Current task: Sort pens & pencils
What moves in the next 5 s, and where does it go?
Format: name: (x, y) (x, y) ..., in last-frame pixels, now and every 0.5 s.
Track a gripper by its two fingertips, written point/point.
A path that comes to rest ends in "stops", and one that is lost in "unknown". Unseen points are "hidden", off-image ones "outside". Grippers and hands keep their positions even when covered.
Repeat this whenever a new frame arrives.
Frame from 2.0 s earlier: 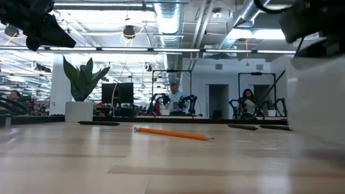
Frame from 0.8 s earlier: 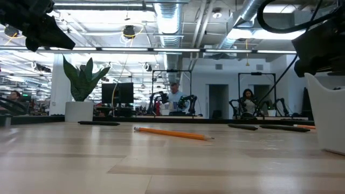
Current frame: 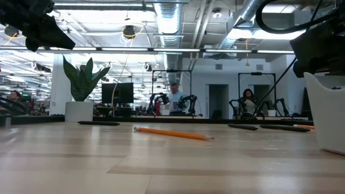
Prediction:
robot's right gripper: outside outside outside/(340, 61) (279, 18)/(288, 24) (274, 47)/(283, 46) (286, 74)/(297, 73) (307, 94)/(318, 93) (312, 107)/(325, 107) (310, 119)/(324, 120) (318, 128)/(333, 127) (318, 131)/(331, 130)

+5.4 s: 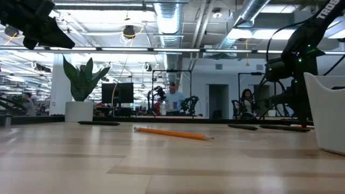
robot's right gripper: (305, 128)/(317, 128) (303, 131)/(316, 131) (303, 131)/(314, 130) (303, 131)/(313, 130) (303, 131)/(311, 130) (303, 131)/(311, 130) (303, 131)/(310, 130) (304, 131)/(308, 130) stops

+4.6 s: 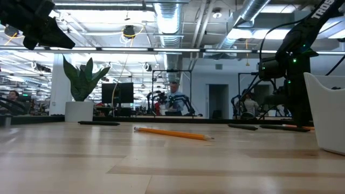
orange pencil: (306, 127) (306, 127) (305, 124) (303, 115) (296, 90) (306, 53) (322, 28) (330, 19) hidden hidden hidden
robot's right gripper: (304, 130)/(307, 130) (304, 130)/(307, 130) (306, 128)/(308, 128) (296, 116)/(299, 116) (289, 93)/(291, 93) (287, 57)/(289, 57) (321, 27)/(324, 28) outside outside outside outside

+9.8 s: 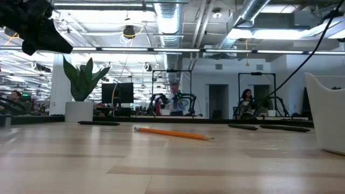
robot's right gripper: outside outside (300, 2)/(306, 8) (253, 40)/(260, 41) (260, 68)/(268, 65) (265, 99)/(273, 98) (271, 118)/(279, 118) (269, 126)/(278, 126) (267, 125)/(276, 125) (266, 121)/(274, 121) (275, 126)/(284, 126)

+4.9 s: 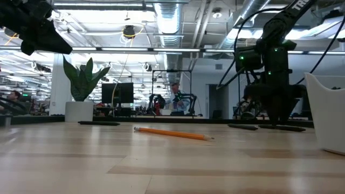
black pen: (282, 128) (282, 128) (282, 128) (282, 128) (282, 128) (282, 128) (282, 128) (282, 128) (270, 112) (257, 85) (264, 57)
robot's right gripper: (274, 125)/(282, 125) (278, 129)/(288, 129) (278, 130)/(287, 129) (278, 130)/(287, 130) (279, 130)/(284, 130) (280, 130)/(284, 130) (281, 130)/(283, 130) (280, 129)/(282, 129) (268, 113)/(270, 114) (255, 85)/(258, 86) (259, 55)/(261, 57)

